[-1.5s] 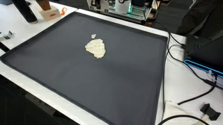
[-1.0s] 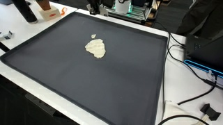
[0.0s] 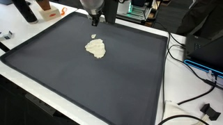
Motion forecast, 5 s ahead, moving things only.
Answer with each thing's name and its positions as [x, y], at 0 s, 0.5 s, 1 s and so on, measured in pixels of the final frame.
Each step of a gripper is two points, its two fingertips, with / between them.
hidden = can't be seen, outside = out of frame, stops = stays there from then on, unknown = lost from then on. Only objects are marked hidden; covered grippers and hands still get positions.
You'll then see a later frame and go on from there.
white dough scraper: [97, 18] [98, 19] [99, 20] [100, 21] [100, 20] [99, 18] [98, 18] [98, 20] [97, 23] [97, 25] [97, 27]
gripper: [97, 20]/[97, 20] [98, 22]/[98, 22] [99, 22]/[99, 23] [100, 22]/[100, 23] [100, 20]/[101, 20] [98, 18]/[98, 18] [99, 19]/[100, 20] [99, 21]/[100, 21] [99, 24]/[99, 24] [99, 27]/[99, 27] [99, 30]/[99, 30]

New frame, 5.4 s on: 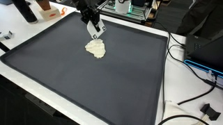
white dough scraper: [96, 28] [95, 29] [95, 30] [95, 30] [95, 30] [96, 28] [98, 24] [98, 17] [98, 10] [99, 7] [100, 5]
gripper: [98, 32]/[99, 32] [98, 33]/[98, 33] [98, 33]/[98, 33] [98, 34]/[98, 34] [98, 34]/[98, 34] [99, 33]/[100, 33] [101, 28]/[101, 28] [100, 22]/[101, 22] [100, 14]/[100, 15] [100, 8]/[101, 9] [100, 8]/[101, 8]

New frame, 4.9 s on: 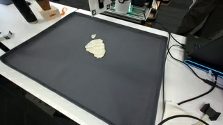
white dough scraper: [99, 4] [102, 7] [105, 15] [105, 20] [103, 27] [101, 33] [102, 34] [102, 35] [101, 36] [101, 37] [103, 38]
gripper: [100, 8]/[101, 8] [102, 11]/[103, 11] [106, 17]/[106, 17] [103, 21]/[104, 21] [101, 29]/[101, 29] [99, 36]/[100, 36] [101, 37]/[101, 36] [101, 38]/[102, 37] [100, 39]/[100, 39] [100, 40]/[100, 40] [102, 42]/[102, 42]

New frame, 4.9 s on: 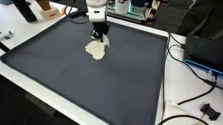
white dough scraper: [103, 39] [102, 38] [100, 37] [99, 36] [102, 38] [103, 39] [102, 39] [99, 37] stops
gripper: [102, 42]/[102, 42] [101, 42]/[102, 42] [98, 40]/[99, 39] [97, 39]/[97, 38] [101, 42]/[101, 42] [102, 44]/[103, 43] [101, 42]/[101, 42] [97, 40]/[97, 40] [94, 38]/[95, 37] [95, 38]/[95, 38] [98, 38]/[98, 38]

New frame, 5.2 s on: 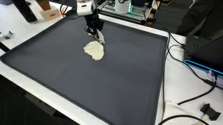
white dough scraper: [99, 35] [102, 35] [104, 34] [101, 28] [97, 22] [94, 18] [93, 17] [91, 18] [89, 20] [89, 23] [89, 26]
gripper: [98, 38]/[99, 38] [101, 38]/[102, 38] [103, 36]/[103, 36] [99, 30]/[99, 30] [96, 24]/[97, 24] [95, 20]/[96, 20] [94, 18]/[95, 19] [94, 19]/[94, 19] [87, 21]/[88, 22] [86, 24]/[87, 25] [87, 28]/[87, 28]

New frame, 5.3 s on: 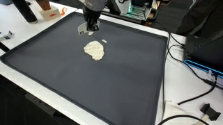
white dough scraper: [89, 27] [90, 29] [91, 31] [92, 33] [92, 33] [90, 36] [89, 39] [90, 41] [92, 41] [95, 41] [98, 41]
gripper: [87, 29]/[88, 30] [90, 32]/[90, 32] [92, 33]/[92, 34] [93, 34]/[93, 35] [92, 34]/[92, 35] [89, 35]/[89, 36] [89, 41]/[89, 41] [89, 44]/[90, 44] [94, 45]/[95, 45] [100, 45]/[101, 45] [99, 43]/[100, 43]

